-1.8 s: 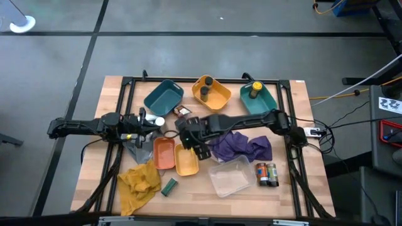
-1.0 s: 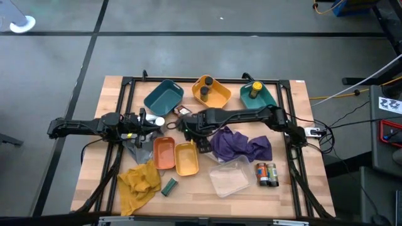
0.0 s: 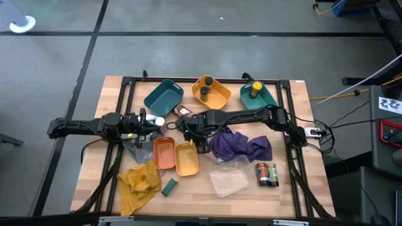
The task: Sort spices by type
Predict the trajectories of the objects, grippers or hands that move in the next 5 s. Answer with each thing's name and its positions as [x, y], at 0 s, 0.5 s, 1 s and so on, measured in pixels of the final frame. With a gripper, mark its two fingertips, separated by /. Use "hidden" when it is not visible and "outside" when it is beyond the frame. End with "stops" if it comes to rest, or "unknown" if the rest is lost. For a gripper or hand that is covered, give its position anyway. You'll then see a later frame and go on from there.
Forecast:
black-capped brown spice bottle: hidden [202, 119] [213, 94] [214, 92] [214, 94] stops
robot's left gripper: [160, 128]/[160, 128] [160, 128]/[160, 128] [160, 128]/[160, 128] [160, 128]/[160, 128] [160, 128]/[160, 128] [159, 125]/[159, 125] [157, 118]/[157, 120] [157, 104]/[159, 111] [183, 101]/[186, 107] [192, 109]/[195, 115] [190, 111]/[192, 117]
robot's right gripper: [196, 142]/[196, 134] [204, 120]/[204, 111] [214, 89]/[216, 82] [212, 91]/[215, 84] [212, 95]/[215, 86] [212, 95]/[216, 86] [216, 92]/[219, 82] [220, 83]/[224, 72] [226, 100]/[228, 87] [234, 117]/[235, 104] [232, 125]/[233, 113]

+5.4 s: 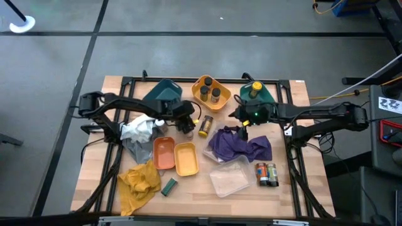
small black spice tin: hidden hidden [180, 124] [180, 124] [180, 124] [180, 124] [181, 125] [182, 127] [182, 128] [186, 127] [189, 125]
small glass shaker: hidden hidden [187, 127] [187, 127] [187, 127] [187, 127] [188, 128] [189, 128] [190, 128] [193, 129] [195, 130]
robot's left gripper: [189, 112]/[192, 118] [188, 110]/[191, 115] [188, 102]/[191, 108] [184, 100]/[182, 106] [182, 100]/[180, 105] [182, 101]/[179, 108] [182, 104]/[177, 111] [182, 106]/[178, 112] [183, 108]/[178, 113] [182, 110]/[181, 111] [186, 105]/[186, 106]

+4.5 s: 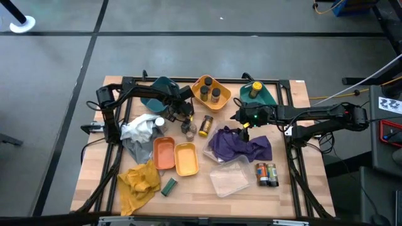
dark red and white spice container: [182, 114] [180, 110] [175, 107] [168, 104] [161, 100] hidden hidden hidden hidden hidden hidden
robot's left gripper: [182, 110]/[181, 111] [186, 105]/[186, 106] [177, 96]/[177, 97] [159, 95]/[159, 96] [155, 94]/[157, 100] [149, 108]/[153, 114] [152, 112]/[156, 118] [154, 112]/[158, 117] [156, 114]/[159, 120] [154, 116]/[159, 124] [158, 117]/[163, 124]

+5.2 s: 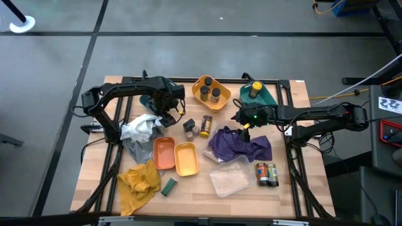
white-lidded spice jar: [160, 123] [160, 123] [159, 122] [159, 122] [158, 124] [158, 135] [159, 145] [163, 150] [165, 150] stops
robot's left gripper: [158, 117]/[164, 124] [157, 117]/[163, 124] [156, 119]/[161, 127] [157, 120]/[161, 126] [157, 117]/[161, 122] [157, 132]/[160, 139] [162, 141]/[165, 148] [161, 144]/[164, 151] [164, 144]/[167, 153] [164, 144]/[168, 153] [168, 141]/[172, 149]

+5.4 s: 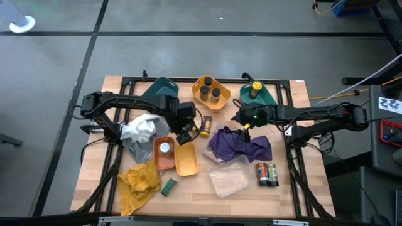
small black spice tin: hidden hidden hidden hidden [188, 126] [186, 133] [185, 144] [185, 154] stops
robot's left gripper: [182, 135]/[186, 142] [187, 119]/[192, 126] [190, 117]/[194, 124] [187, 120]/[191, 127] [188, 122]/[190, 125] [190, 122]/[191, 126] [189, 145]/[189, 149] [189, 149]/[189, 154] [188, 150]/[189, 155] [191, 148]/[192, 156] [181, 148]/[184, 156]

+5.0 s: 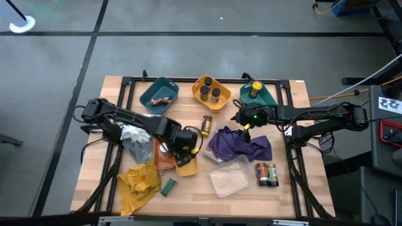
robot's left gripper: [181, 148]/[184, 156] [166, 177]/[172, 184] [159, 197]/[166, 204] [161, 192]/[167, 198] [165, 186]/[171, 193] [162, 190]/[168, 197] [164, 189]/[169, 195] [165, 191]/[168, 194] [163, 193]/[166, 198] [176, 171]/[178, 176] [182, 160]/[184, 164]

